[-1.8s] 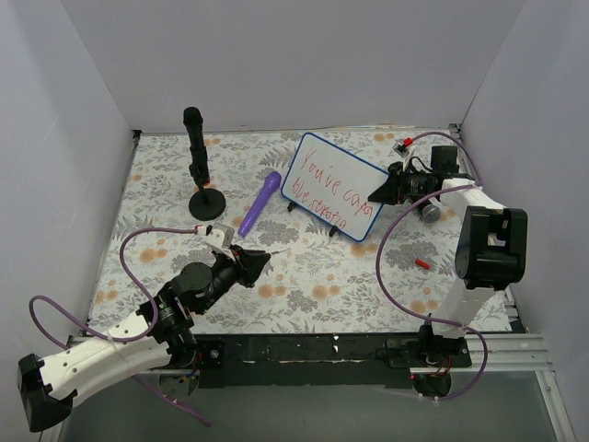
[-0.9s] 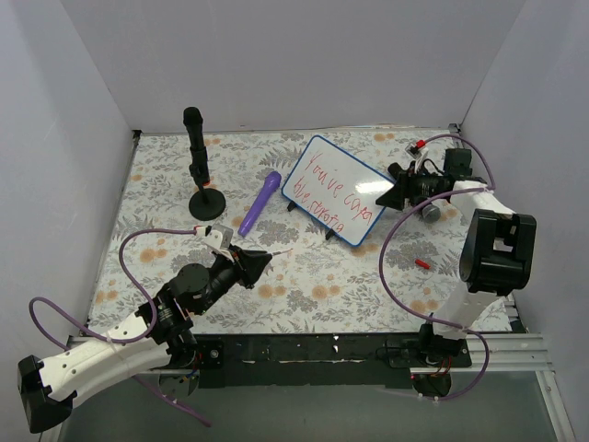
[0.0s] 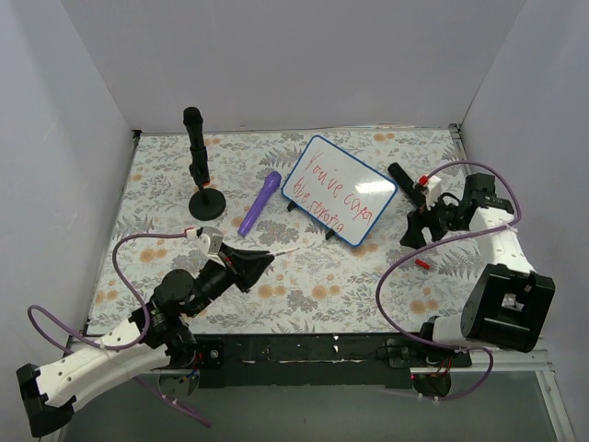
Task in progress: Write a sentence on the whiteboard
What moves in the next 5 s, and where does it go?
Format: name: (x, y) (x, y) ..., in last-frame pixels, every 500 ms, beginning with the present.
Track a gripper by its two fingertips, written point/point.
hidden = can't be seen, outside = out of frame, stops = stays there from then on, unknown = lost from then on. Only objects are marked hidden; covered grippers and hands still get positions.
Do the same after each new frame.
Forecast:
thin white marker with red tip: (279, 253) (290, 270) (295, 274) (304, 278) (314, 280) (328, 277) (336, 275) (337, 274) (337, 274) (336, 274) (325, 268)
red marker cap: (422, 264) hidden (422, 262) (422, 263) (393, 271) (370, 277) (362, 280) (362, 280) (362, 280) (362, 280) (371, 279)
robot's left gripper: (271, 253)/(273, 255) (282, 272)/(284, 273) (286, 272)/(287, 274) (293, 274)/(294, 275) (307, 279)/(308, 280) (319, 273)/(321, 273) (327, 271)/(329, 271) (328, 271)/(330, 271) (329, 270)/(331, 271) (326, 267)/(328, 268) (320, 266)/(322, 266)
robot's right gripper: (401, 241)/(417, 225) (415, 264)/(431, 247) (421, 265)/(429, 256) (423, 260)/(423, 260) (398, 270)/(398, 270) (364, 280)/(364, 280) (360, 280)/(360, 280) (360, 280)/(360, 280) (360, 280)/(360, 280) (360, 280)/(360, 280) (370, 276)/(370, 276)

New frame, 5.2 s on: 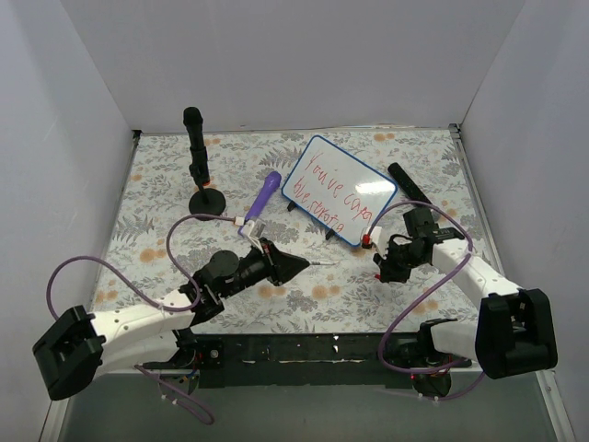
thin white marker with red tip: (315, 263) (296, 268) (287, 268) (287, 269) (292, 278) (300, 284) (309, 286) (316, 285) (319, 285) (326, 284) (333, 282)
robot's left gripper: (306, 261)/(308, 262) (288, 265)/(290, 266) (281, 265)/(283, 266) (280, 267)/(282, 268) (285, 276)/(287, 276) (296, 281)/(298, 281) (303, 284)/(305, 285) (310, 282)/(312, 282) (312, 282)/(314, 283) (322, 279)/(323, 279) (329, 279)/(330, 279)
robot's right gripper: (380, 278)/(381, 278) (384, 281)/(388, 270) (393, 285)/(385, 270) (393, 285)/(385, 274) (391, 282)/(389, 277) (392, 283)/(390, 274) (392, 284)/(391, 274) (393, 284)/(391, 275) (393, 279)/(392, 277) (389, 283)/(389, 283) (372, 286)/(372, 286)

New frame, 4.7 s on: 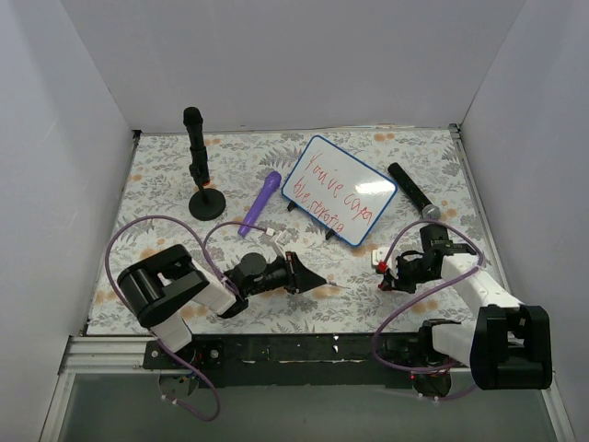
thin white marker with red tip: (329, 283) (337, 282) (340, 282) (340, 283) (341, 283) (340, 282) (340, 282) (340, 282) (342, 278) (348, 275) (352, 272)
red marker cap: (385, 287) (370, 289) (365, 289) (365, 289) (365, 289) (365, 289) (365, 288) (364, 288) (361, 284) (364, 283) (354, 286)
robot's left gripper: (324, 280)/(326, 280) (331, 278)/(333, 278) (335, 279)/(336, 279) (335, 280)/(336, 280) (334, 280)/(336, 281) (334, 278)/(335, 279) (334, 278)/(335, 279) (334, 278)/(335, 279) (337, 276)/(338, 277) (348, 274)/(349, 275) (359, 264)/(361, 266)
robot's right gripper: (381, 286)/(381, 286) (366, 288)/(366, 288) (363, 287)/(363, 287) (362, 287)/(362, 287) (362, 287)/(362, 287) (362, 288)/(362, 288) (362, 287)/(362, 287) (360, 287)/(360, 287) (355, 282)/(355, 282) (359, 280)/(359, 280) (354, 279)/(354, 279)

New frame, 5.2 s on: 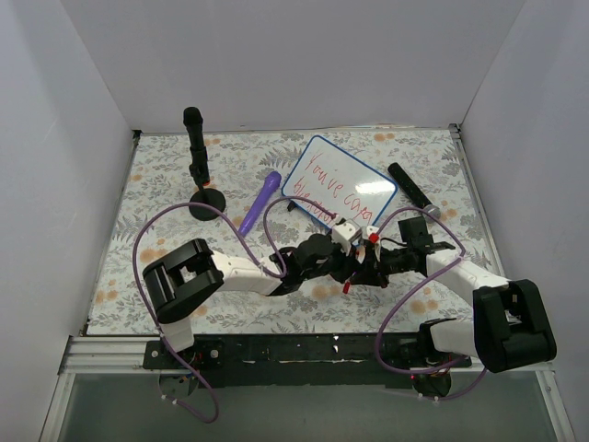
thin white marker with red tip: (353, 270) (342, 275) (330, 274) (319, 273) (310, 268) (304, 267) (304, 262) (310, 264) (316, 265) (319, 260) (346, 258)
red marker cap: (347, 287) (339, 290) (328, 288) (318, 285) hidden hidden (309, 270) (321, 279) (328, 281) (331, 275) (359, 273)
robot's left gripper: (359, 265)/(361, 267) (349, 268)/(351, 270) (336, 271)/(339, 273) (325, 261)/(328, 263) (318, 250)/(321, 252) (304, 261)/(307, 264) (310, 246)/(313, 248) (313, 254)/(315, 255) (322, 256)/(324, 257) (324, 252)/(327, 254) (318, 249)/(332, 259)
robot's right gripper: (349, 280)/(349, 280) (350, 276)/(350, 274) (349, 272)/(349, 268) (351, 269)/(352, 266) (353, 268)/(353, 265) (355, 266)/(355, 263) (355, 276)/(355, 260) (348, 271)/(341, 246) (334, 288)/(324, 266) (322, 277)/(322, 277) (328, 276)/(328, 276)

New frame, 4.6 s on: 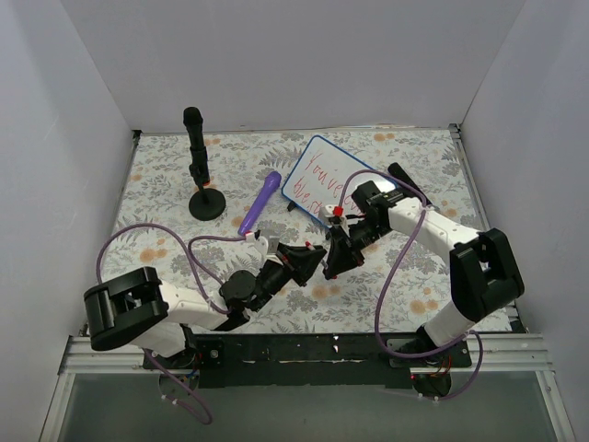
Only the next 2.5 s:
thin white marker with red tip: (319, 259) (355, 257) (392, 255) (397, 260) (394, 266) (394, 266)
red marker cap: (331, 274) (369, 273) (406, 272) (411, 276) (407, 283) (407, 283)
robot's left gripper: (324, 249)/(327, 251) (312, 245)/(332, 259) (253, 213)/(283, 222) (227, 232)/(260, 241) (222, 232)/(253, 237) (237, 194)/(272, 196)
robot's right gripper: (322, 275)/(322, 274) (336, 273)/(336, 273) (399, 265)/(399, 265) (412, 274)/(421, 267) (426, 229)/(454, 215) (457, 191)/(495, 192)

